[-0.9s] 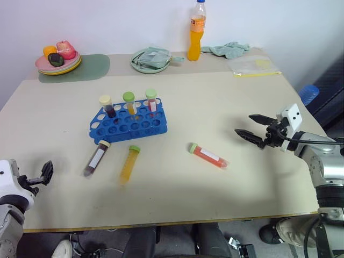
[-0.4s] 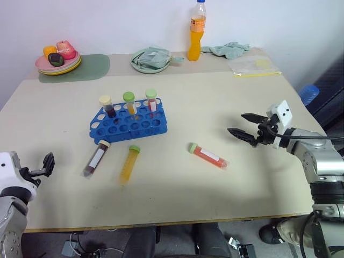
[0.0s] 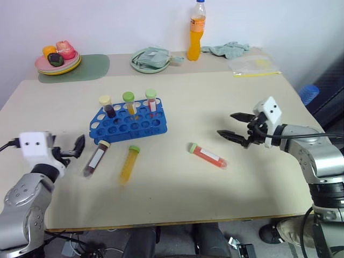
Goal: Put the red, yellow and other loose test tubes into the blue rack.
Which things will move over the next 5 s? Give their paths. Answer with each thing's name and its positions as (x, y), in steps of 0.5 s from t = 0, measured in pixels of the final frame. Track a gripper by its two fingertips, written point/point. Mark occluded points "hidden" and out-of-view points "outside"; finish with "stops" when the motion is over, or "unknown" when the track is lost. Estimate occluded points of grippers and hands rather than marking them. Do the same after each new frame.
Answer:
red test tube with light green cap: (209, 155) (209, 155) (208, 155) (187, 131) (166, 109) (156, 111) (151, 116) (153, 117) stops
yellow test tube with green cap: (129, 164) (129, 164) (129, 165) (127, 165) (126, 166) (127, 166) (126, 166) (127, 165) (124, 166) (128, 164) (126, 156)
left gripper: (52, 137)/(84, 134) (134, 150)/(152, 168) (157, 161)/(172, 186) (129, 145)/(149, 162) (107, 137)/(130, 145) (104, 137)/(128, 143) (102, 137)/(127, 143) (108, 135)/(132, 143) (113, 152)/(136, 158) (119, 164)/(135, 168) (119, 154)/(132, 157)
right gripper: (217, 131)/(230, 115) (201, 150)/(212, 130) (200, 155)/(208, 144) (181, 133)/(188, 125) (160, 109)/(170, 103) (150, 109)/(159, 104) (140, 111)/(152, 103) (140, 110)/(157, 92) (159, 141)/(167, 117) (156, 159)/(162, 132) (158, 162)/(162, 135)

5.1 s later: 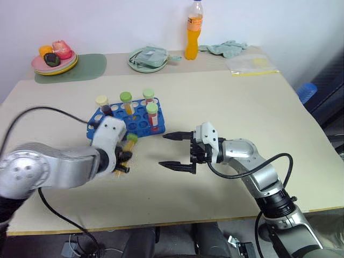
yellow test tube with green cap: (125, 155) (114, 108) (130, 109) (134, 109) (133, 111) (134, 117) (133, 120) (131, 120) (130, 121) (134, 120) (134, 120)
dark brown test tube with cream cap: (94, 160) (98, 158) (98, 157) (98, 157) (98, 158) (97, 158) (97, 158) (95, 159) (92, 148) (92, 119) (99, 120)
left gripper: (119, 152)/(131, 155) (107, 105)/(120, 106) (124, 106)/(136, 106) (129, 106)/(140, 106) (128, 109)/(139, 109) (116, 106)/(134, 109) (87, 114)/(117, 118) (77, 143)/(104, 148) (87, 144)/(106, 150) (90, 116)/(101, 119) (94, 116)/(106, 116)
right gripper: (158, 163)/(162, 136) (161, 159)/(168, 136) (162, 156)/(171, 134) (162, 156)/(171, 134) (162, 157)/(171, 135) (163, 156)/(172, 135) (164, 155)/(173, 134) (163, 155)/(173, 134) (162, 154)/(172, 134) (164, 156)/(173, 135) (160, 156)/(168, 134)

